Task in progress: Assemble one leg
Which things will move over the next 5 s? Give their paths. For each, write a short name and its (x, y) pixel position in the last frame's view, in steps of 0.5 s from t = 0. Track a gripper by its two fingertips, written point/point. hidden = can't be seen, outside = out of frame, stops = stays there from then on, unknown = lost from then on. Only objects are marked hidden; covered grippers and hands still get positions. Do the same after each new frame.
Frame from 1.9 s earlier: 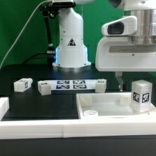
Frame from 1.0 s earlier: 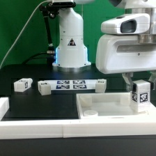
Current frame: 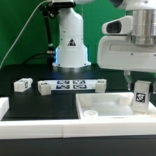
gripper: (136, 91)/(150, 92) (136, 90)/(146, 94) (131, 89)/(152, 96) (128, 90)/outside (129, 92)/outside (134, 93)/(153, 92) (137, 92)/(150, 92) (135, 92)/(149, 93) (136, 91)/(145, 95) (133, 90)/(145, 96) (127, 91)/(154, 96)

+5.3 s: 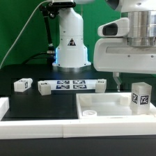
gripper: (125, 92)/(155, 94) (125, 94)/(154, 92) (133, 94)/(146, 93) (132, 93)/(146, 94) (135, 92)/(146, 96) (137, 92)/(142, 96) (140, 92)/(140, 96) (141, 90)/(142, 99) (140, 90)/(148, 98) (135, 91)/outside (130, 93)/outside

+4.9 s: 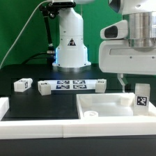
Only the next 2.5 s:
gripper: (131, 93)/outside (134, 94)/(154, 95) (135, 94)/(148, 95) (139, 93)/(147, 96) (141, 93)/(143, 97) (142, 92)/(142, 96)

